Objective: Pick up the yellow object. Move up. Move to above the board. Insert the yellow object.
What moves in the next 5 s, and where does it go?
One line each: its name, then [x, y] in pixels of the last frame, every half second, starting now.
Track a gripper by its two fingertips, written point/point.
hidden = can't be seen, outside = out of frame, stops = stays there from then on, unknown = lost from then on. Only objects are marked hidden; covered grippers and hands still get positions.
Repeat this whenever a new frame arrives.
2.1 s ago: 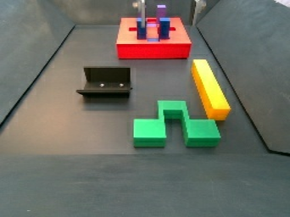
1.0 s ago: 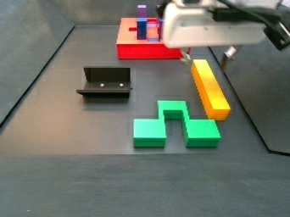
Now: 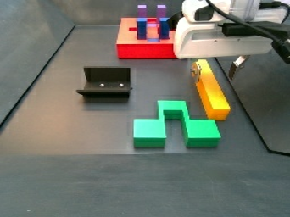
long yellow bar: [210, 89] [210, 89] [210, 89] [211, 88] [211, 87] [213, 83] [220, 61] [241, 11] hidden hidden hidden
gripper: [196, 79]/[229, 78] [194, 84]/[225, 83] [201, 87]/[215, 87] [199, 86]/[213, 86] [200, 86]/[214, 85] [201, 82]/[215, 81] [206, 61]/[222, 60] outside outside outside outside

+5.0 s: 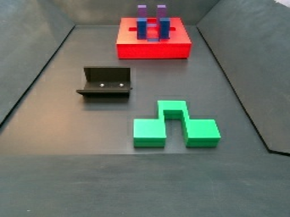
long yellow bar: hidden hidden hidden [148, 7] [149, 7] [152, 7] [154, 9] [153, 13] [152, 16] [152, 18] [153, 23]
gripper: outside outside outside [140, 4]/[151, 4] [141, 6]/[152, 6] [143, 7]/[154, 6] [147, 8]/[158, 7] [146, 12]/[157, 11] [145, 12]/[156, 11] [144, 16]/[155, 15] [146, 23]/[156, 22]

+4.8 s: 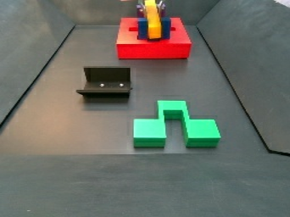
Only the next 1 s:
long yellow bar: [153, 20] [153, 27] [153, 27]
gripper: [146, 20]/[156, 19] [146, 26]/[156, 25] [146, 27]/[156, 26]

